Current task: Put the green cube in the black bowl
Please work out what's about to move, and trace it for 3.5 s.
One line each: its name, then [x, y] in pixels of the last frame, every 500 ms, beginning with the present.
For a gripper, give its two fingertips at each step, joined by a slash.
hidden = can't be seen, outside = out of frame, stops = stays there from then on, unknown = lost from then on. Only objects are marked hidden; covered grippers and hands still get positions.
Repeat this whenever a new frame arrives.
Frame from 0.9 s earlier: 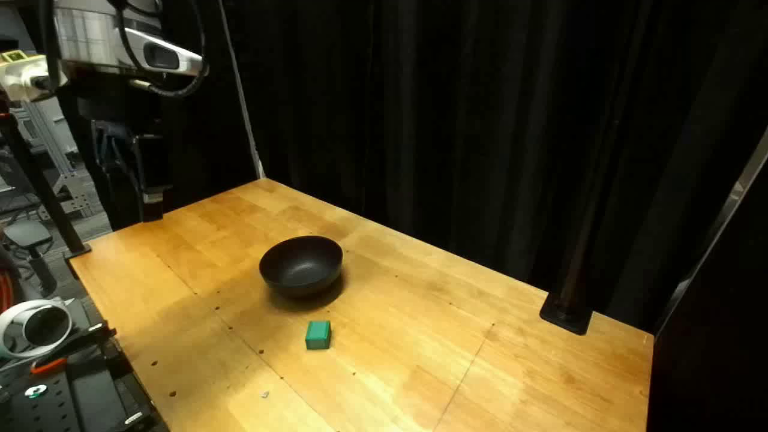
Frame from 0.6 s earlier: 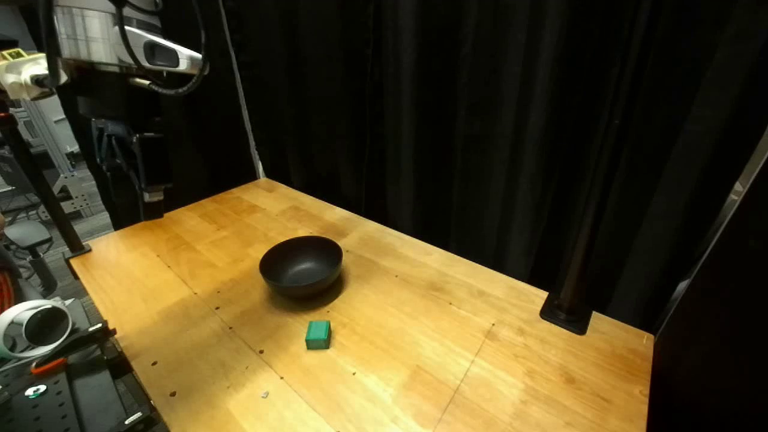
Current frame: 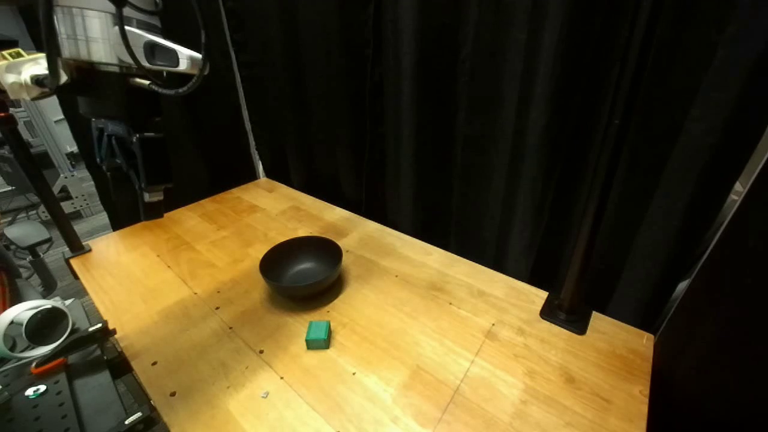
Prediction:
green cube: [318, 335] [318, 335] [318, 335] [318, 335] [318, 335] [315, 338] [305, 330] [300, 305]
gripper: [154, 218]/[126, 202] [174, 226]/[149, 208] [240, 269]/[222, 246] [281, 318]/[269, 288] [317, 345]/[308, 311] [328, 349]/[324, 326] [304, 359]/[304, 340] [300, 292]/[302, 275]

